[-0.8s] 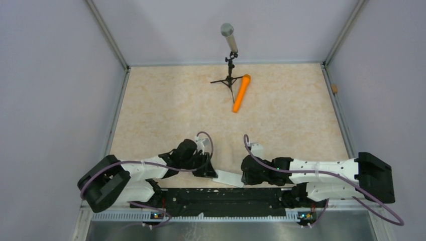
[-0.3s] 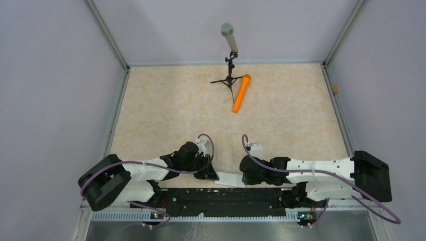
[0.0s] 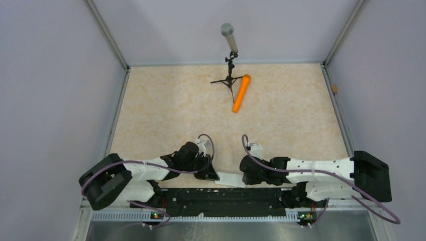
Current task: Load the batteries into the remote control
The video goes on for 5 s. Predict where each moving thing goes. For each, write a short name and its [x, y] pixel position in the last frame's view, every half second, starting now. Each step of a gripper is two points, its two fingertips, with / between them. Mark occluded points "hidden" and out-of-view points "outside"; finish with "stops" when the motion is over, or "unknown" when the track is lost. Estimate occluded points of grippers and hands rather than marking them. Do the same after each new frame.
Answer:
white remote control: [230, 180] [230, 180] [230, 180] [230, 180] [230, 180] [230, 179] [229, 173] [225, 156] [222, 154] [217, 154] [217, 154]
robot's left gripper: [217, 179]/[219, 179] [217, 180]/[219, 179] [208, 173]/[219, 173] [194, 166]/[211, 165] [191, 166]/[207, 165] [191, 166]/[207, 165] [195, 165]/[211, 163] [206, 153]/[215, 151] [213, 146]/[216, 146] [216, 144]/[215, 144] [216, 144]/[215, 145]
robot's right gripper: [243, 179]/[246, 179] [243, 179]/[246, 179] [236, 178]/[249, 172] [230, 180]/[240, 166] [230, 188]/[238, 173] [232, 187]/[239, 177] [230, 180]/[237, 173] [227, 164]/[235, 159] [221, 158]/[226, 155] [219, 161]/[220, 159] [217, 160]/[218, 159]

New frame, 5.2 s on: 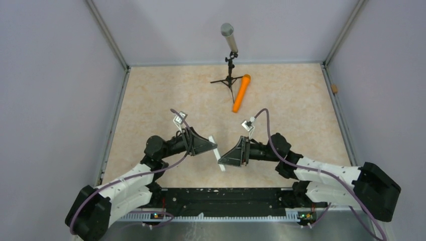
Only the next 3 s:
white remote control: [217, 153] [220, 140] [218, 144] [216, 149] stops
robot's left gripper: [217, 143]/[216, 144] [217, 131]/[223, 129] [215, 137]/[224, 136] [213, 144]/[223, 142] [208, 141]/[225, 140] [199, 124]/[217, 125] unknown
robot's right gripper: [218, 160]/[220, 158] [234, 146]/[245, 141] [249, 142]/[266, 138] [252, 141]/[269, 137] [251, 134]/[269, 129] [252, 128]/[270, 124] unknown

